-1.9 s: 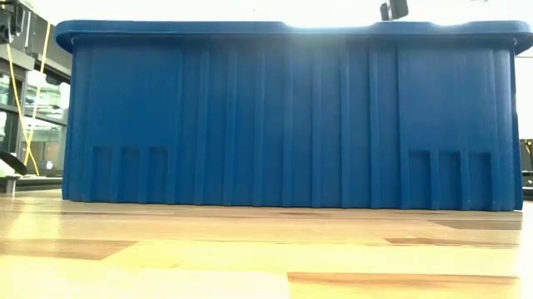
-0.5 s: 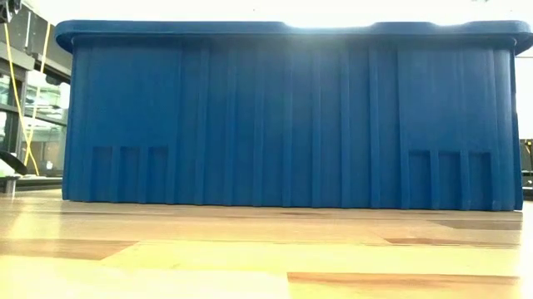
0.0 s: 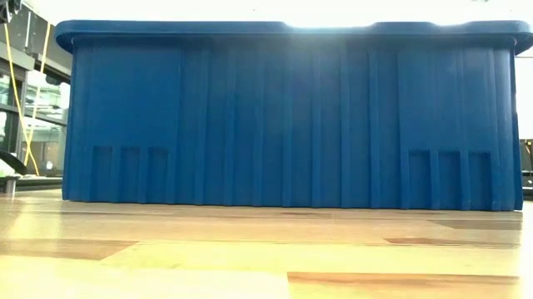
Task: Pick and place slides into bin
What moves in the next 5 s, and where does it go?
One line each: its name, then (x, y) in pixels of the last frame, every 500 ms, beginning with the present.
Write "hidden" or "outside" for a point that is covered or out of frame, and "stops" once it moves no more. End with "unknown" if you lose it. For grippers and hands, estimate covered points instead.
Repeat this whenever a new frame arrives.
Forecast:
dark slide sandal: hidden hidden hidden hidden hidden hidden hidden (468, 27) (300, 32) (300, 22) hidden

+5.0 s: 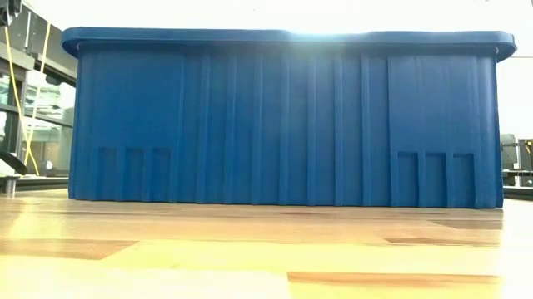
dark slide sandal: hidden (276, 8) (263, 8) (271, 7) (249, 3) (240, 8) (248, 14) (255, 16) (246, 15) (243, 18) (233, 11)

